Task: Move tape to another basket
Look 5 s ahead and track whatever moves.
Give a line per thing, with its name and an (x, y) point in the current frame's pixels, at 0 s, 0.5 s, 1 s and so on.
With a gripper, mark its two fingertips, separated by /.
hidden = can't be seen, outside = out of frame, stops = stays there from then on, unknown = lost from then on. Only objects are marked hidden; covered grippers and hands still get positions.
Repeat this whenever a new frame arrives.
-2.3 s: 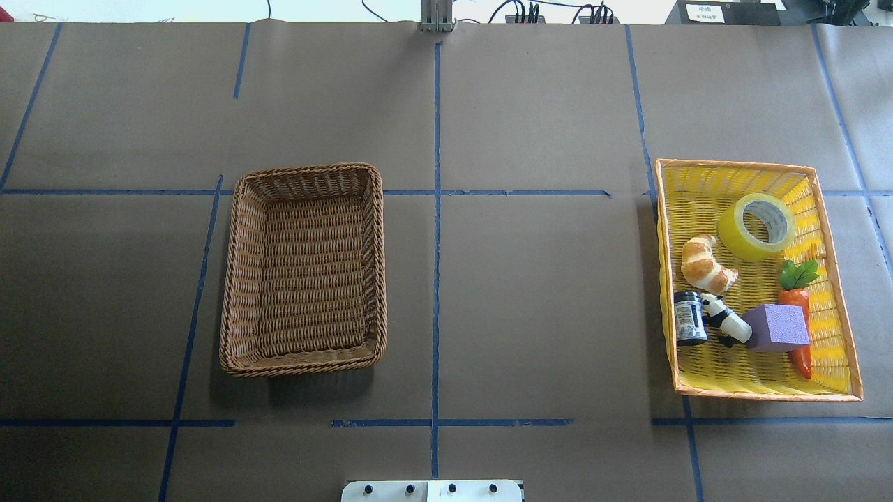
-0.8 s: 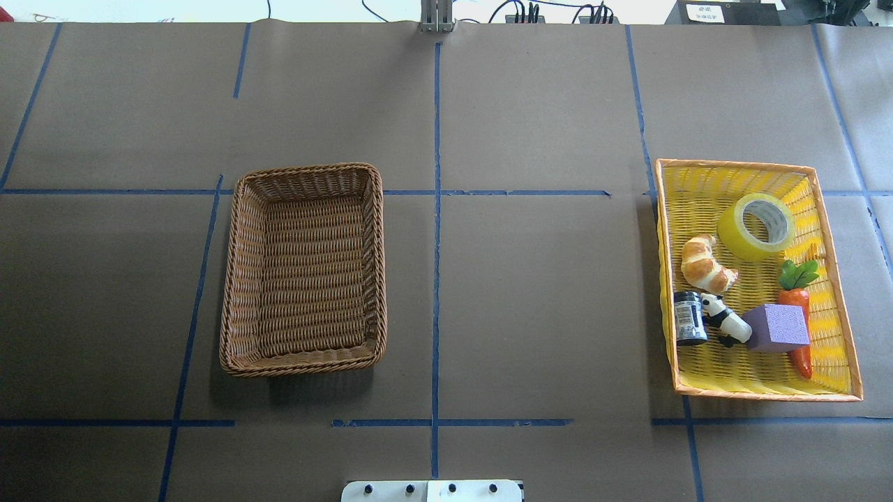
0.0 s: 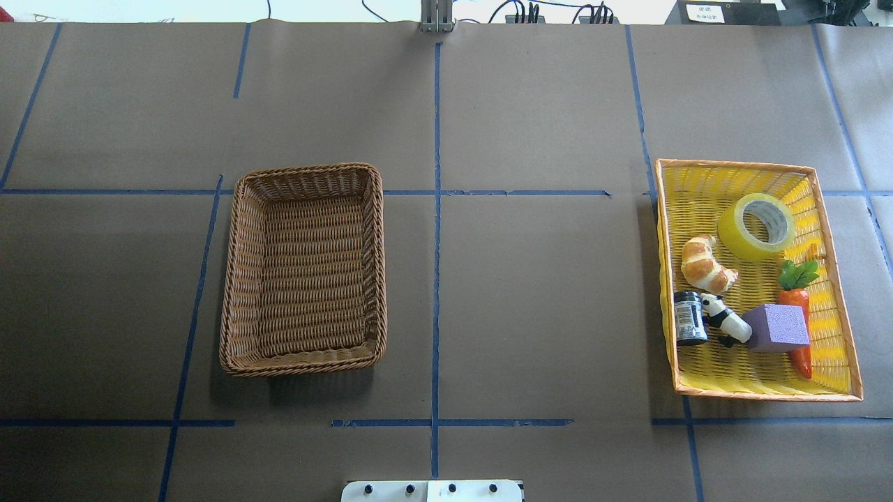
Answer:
yellow tape roll: (756, 227) (756, 227) (756, 227) (756, 227) (756, 227) (756, 227) (756, 227) (756, 227) (755, 228) (745, 221) (715, 191)
robot's right gripper: outside (850, 177)/outside (789, 193)/(842, 194) (775, 207)/(826, 209) (767, 220)/(818, 220) (759, 228)/(809, 227) (758, 231)/(808, 230) (763, 233)/(797, 233) (769, 235)/(786, 235) (768, 225)/(779, 225) (756, 195)/(766, 196)

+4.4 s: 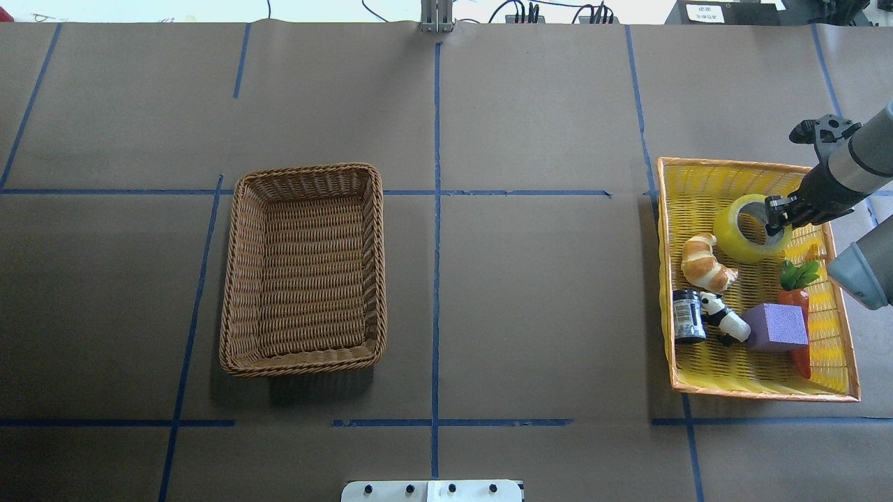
yellow tape roll: (752, 229) (722, 198) (693, 168) (641, 156) (603, 157) (577, 166) (561, 176) (552, 189) (514, 230) (482, 286) (460, 329)
robot's left gripper: outside outside outside outside (10, 200)/(45, 186) (78, 223)/(101, 196) (128, 237)/(136, 200) (193, 246)/(178, 200) (280, 257)/(255, 205) (351, 293)/(335, 241) (399, 310)/(383, 251)
robot's right gripper: (769, 230)/(779, 230) (763, 202)/(773, 202) (716, 174)/(726, 177) (646, 175)/(655, 179) (610, 177)/(617, 184) (579, 189)/(584, 198) (556, 203)/(559, 213) (544, 214)/(547, 224) (512, 246)/(515, 255) (471, 329)/(474, 337) (457, 355)/(461, 363)

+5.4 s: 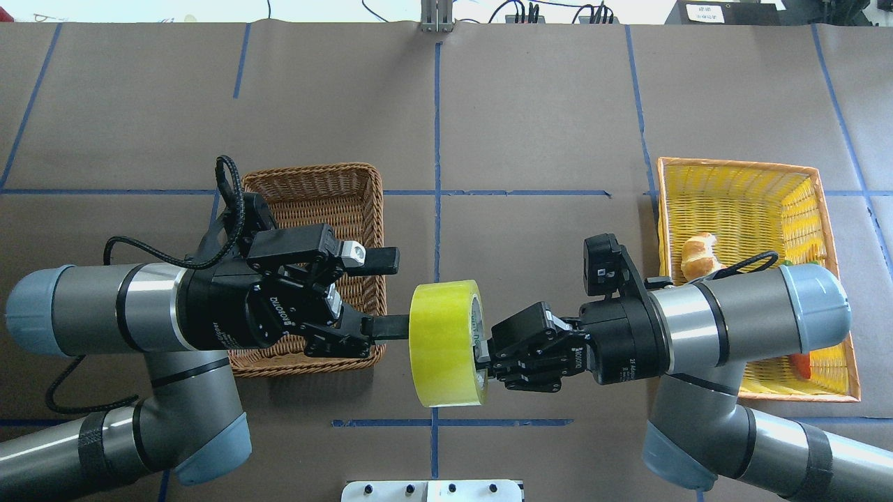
yellow tape roll: (448, 343) (439, 343) (434, 342) (442, 353) (433, 355) (406, 332) (374, 302) (342, 271) (322, 268) (310, 279) (308, 276)
robot's left gripper: (415, 323)/(400, 264) (433, 339)/(421, 280) (452, 345)/(442, 286) (459, 336)/(455, 301) (459, 321)/(459, 321) (411, 293)/(411, 293) (385, 237)/(385, 236) (375, 241)/(375, 241) (344, 254)/(345, 254) (343, 279)/(343, 279) (336, 277)/(336, 277)
robot's right gripper: (447, 364)/(451, 371) (439, 363)/(443, 372) (435, 363)/(439, 371) (434, 358)/(442, 374) (441, 341)/(459, 380) (456, 312)/(474, 350) (507, 208)/(536, 243) (567, 154)/(608, 176) (637, 153)/(687, 155) (742, 151)/(798, 135) (796, 154)/(852, 137)

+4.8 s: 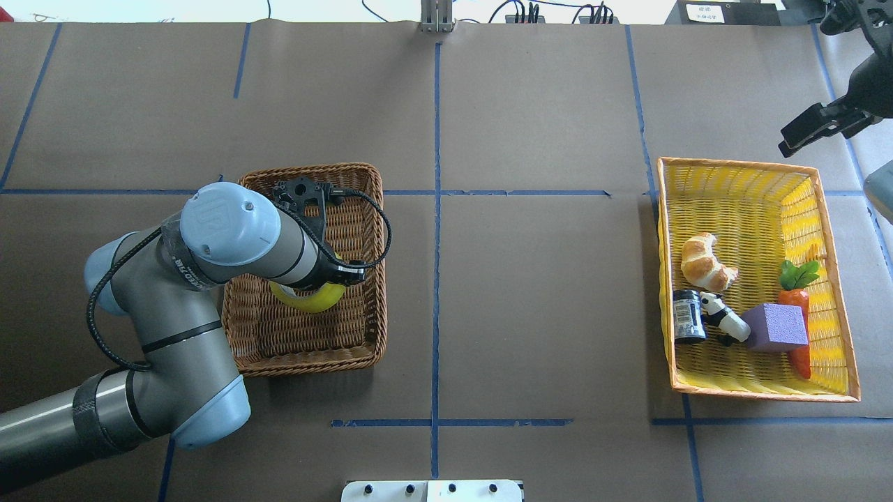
robot's left gripper: (340, 280)/(340, 280) (328, 269)/(330, 269) (271, 240)/(322, 251) (190, 187)/(246, 202) (61, 166)/(116, 183) outside outside outside outside outside outside
robot's right gripper: (781, 152)/(838, 134) (809, 159)/(865, 143) (857, 190)/outside outside outside outside outside outside stops

